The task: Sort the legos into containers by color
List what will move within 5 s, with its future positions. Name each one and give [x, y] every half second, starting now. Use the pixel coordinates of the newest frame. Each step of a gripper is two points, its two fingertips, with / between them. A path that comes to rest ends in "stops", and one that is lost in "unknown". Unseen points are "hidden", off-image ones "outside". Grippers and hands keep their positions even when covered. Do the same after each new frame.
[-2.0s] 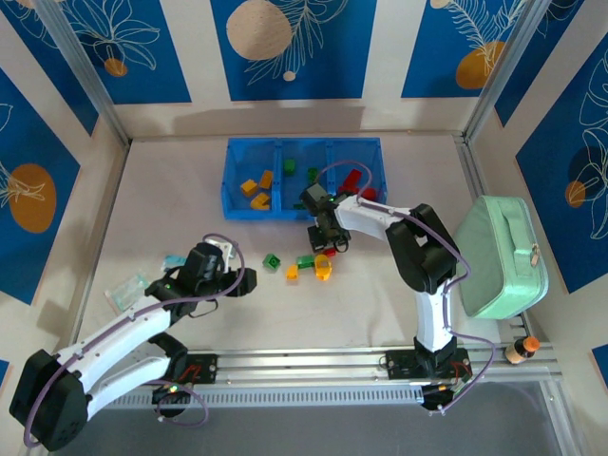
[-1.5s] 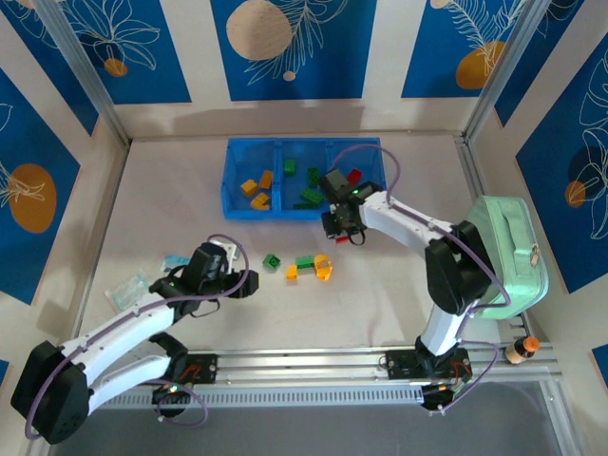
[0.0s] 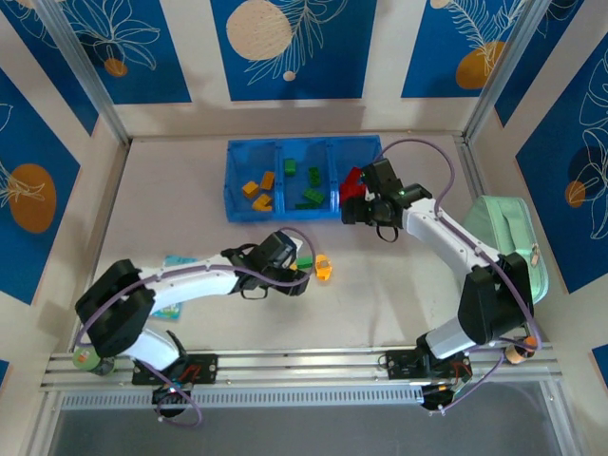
small yellow lego brick: [292, 273] hidden hidden hidden hidden [246, 206] stops
rounded yellow lego piece: [323, 267] [323, 267] [323, 267] [323, 267] [323, 267] [323, 267] [323, 267] [323, 267] hidden hidden [253, 197]
robot's left gripper: [284, 274]/[302, 282] [286, 268]/[304, 276] [288, 271]/[297, 275] [272, 230]/[281, 231] [248, 193]/[260, 192] [236, 189]/[258, 188] [225, 226]/[246, 226] [219, 243]/[239, 243] [216, 248]/[236, 248] [225, 268]/[244, 268] [228, 271]/[247, 271]
robot's right gripper: [351, 215]/[378, 215] [352, 224]/[379, 225] [355, 227]/[382, 229] [352, 237]/[378, 240] [341, 250]/[367, 250] [333, 258]/[358, 257] [314, 271]/[339, 265] [323, 272]/[335, 268] [317, 251]/[329, 247] [281, 203]/[293, 200] [252, 190]/[264, 186]

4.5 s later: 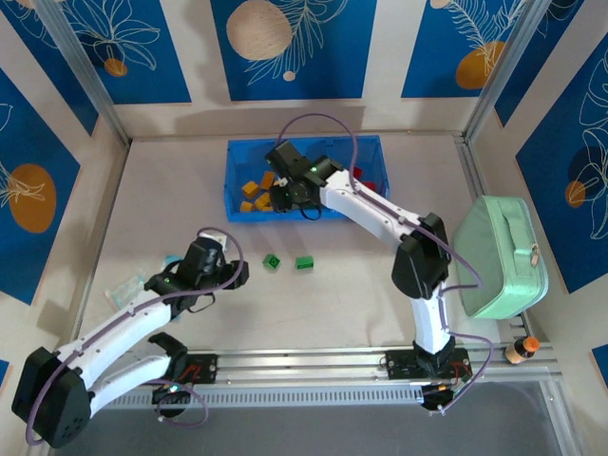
robot's left gripper: [225, 268]/[244, 268] [228, 271]/[247, 271] [234, 275]/[253, 276] [253, 267]/[273, 271] [265, 258]/[284, 264] [266, 261]/[278, 265] [264, 254]/[285, 261] [272, 248]/[290, 254] [271, 254]/[289, 260] [274, 258]/[283, 261] [290, 223]/[299, 226]
robot's right gripper: [281, 203]/[292, 199] [251, 190]/[263, 186] [260, 205]/[285, 197] [303, 207]/[330, 203] [337, 227]/[364, 228] [342, 232]/[368, 234] [346, 231]/[372, 234] [351, 233]/[377, 237] [352, 236]/[378, 239] [354, 235]/[380, 239] [357, 239]/[383, 243]

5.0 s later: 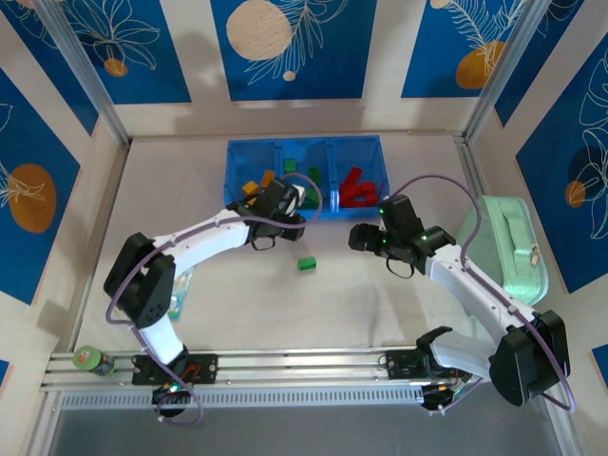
rectangular green lego brick: [307, 264] [307, 264] [307, 264] [307, 264] hidden hidden hidden hidden hidden [290, 191] [290, 194]
robot's left gripper: [289, 224]/[298, 227] [287, 193]/[306, 198] [273, 188]/[298, 195] [251, 218]/[276, 225] [234, 246]/[259, 250] [229, 253]/[254, 257] [225, 257]/[249, 260] [223, 263]/[246, 265] [221, 264]/[245, 266] [213, 261]/[240, 263] [187, 247]/[221, 248]
robot's right gripper: [357, 238]/[383, 243] [360, 241]/[386, 247] [350, 250]/[376, 253] [313, 255]/[340, 250] [299, 269]/[325, 260] [299, 269]/[319, 262] [299, 256]/[312, 251] [296, 195]/[310, 192] [295, 167]/[309, 165] [299, 175]/[331, 171] [354, 200]/[389, 198]

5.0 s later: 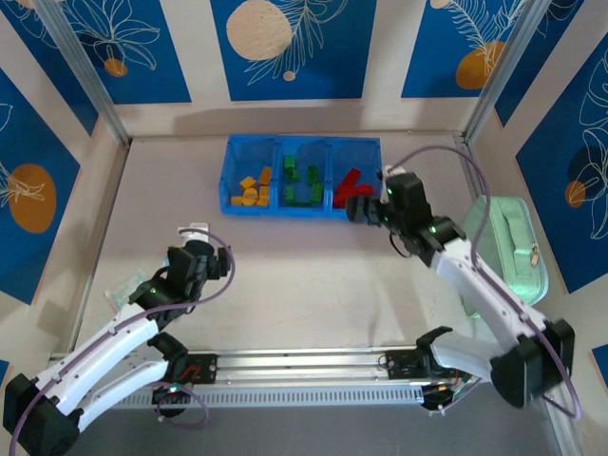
robot's left gripper: [187, 247]/[220, 247] [169, 241]/[205, 241] [154, 255]/[191, 250] [149, 256]/[186, 248] [147, 250]/[183, 242] [151, 239]/[186, 232] [148, 238]/[183, 228] [168, 229]/[203, 227] [182, 218]/[216, 221] [175, 215]/[208, 215] [180, 216]/[213, 218]
robot's right gripper: [355, 201]/[390, 200] [396, 242]/[433, 245] [394, 256]/[430, 257] [404, 243]/[439, 249] [402, 235]/[436, 240] [398, 219]/[432, 223] [401, 224]/[434, 229] [384, 220]/[417, 219] [398, 202]/[431, 205] [393, 208]/[425, 210] [387, 213]/[417, 213]

